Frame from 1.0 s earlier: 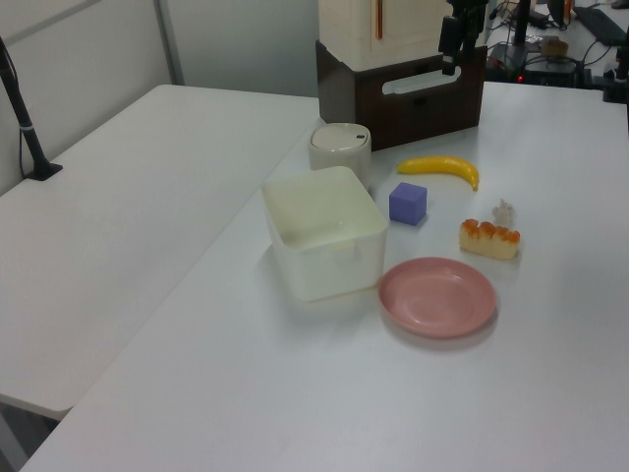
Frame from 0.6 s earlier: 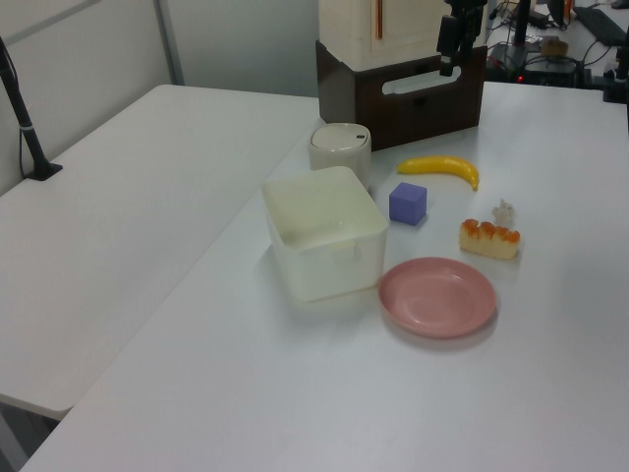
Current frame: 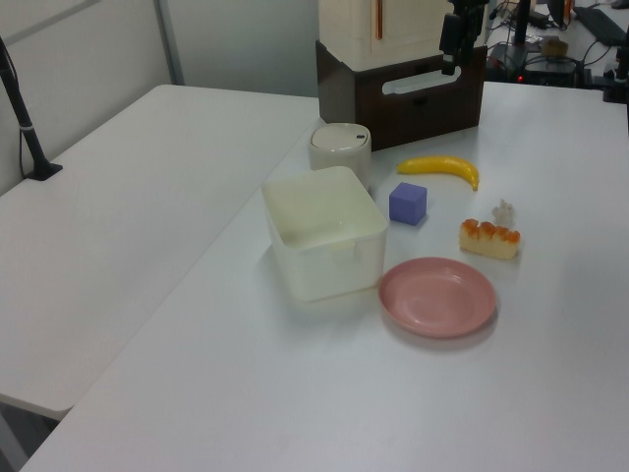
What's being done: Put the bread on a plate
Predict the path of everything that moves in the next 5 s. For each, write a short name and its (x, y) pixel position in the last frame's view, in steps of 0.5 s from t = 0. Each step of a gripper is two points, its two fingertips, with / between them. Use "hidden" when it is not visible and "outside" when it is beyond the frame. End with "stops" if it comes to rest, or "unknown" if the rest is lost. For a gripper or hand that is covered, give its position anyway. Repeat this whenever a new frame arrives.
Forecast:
golden bread loaf: (489, 239) (489, 239) (489, 239) (489, 239) (489, 239) (489, 239) (489, 239) (489, 239) (479, 228) (457, 206) (451, 224)
gripper: (465, 64)/(449, 76) (475, 71)/(460, 84) (488, 103)/(477, 120) (489, 115)/(481, 134) (482, 160)/(475, 182) (495, 183)/(493, 209) (501, 206)/(501, 236) (492, 223)/(493, 254) (479, 227)/(479, 238) (457, 202)/(456, 206) (452, 229)/(452, 233)

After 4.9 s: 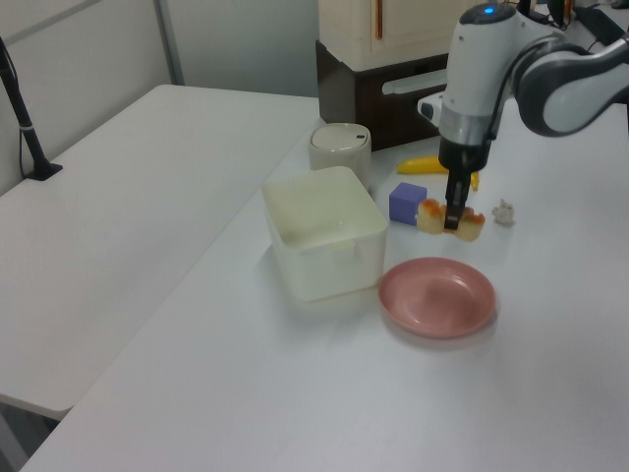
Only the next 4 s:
golden bread loaf: (450, 219) (454, 249) (458, 265) (456, 275) (455, 282) stops
gripper: (451, 223)/(451, 227) (458, 262)/(457, 266) (458, 264)/(458, 276) (460, 238)/(462, 273) (456, 178)/(456, 208) (467, 103)/(462, 126) (472, 46)/(455, 60) (479, 50)/(456, 64) (473, 58)/(451, 72)

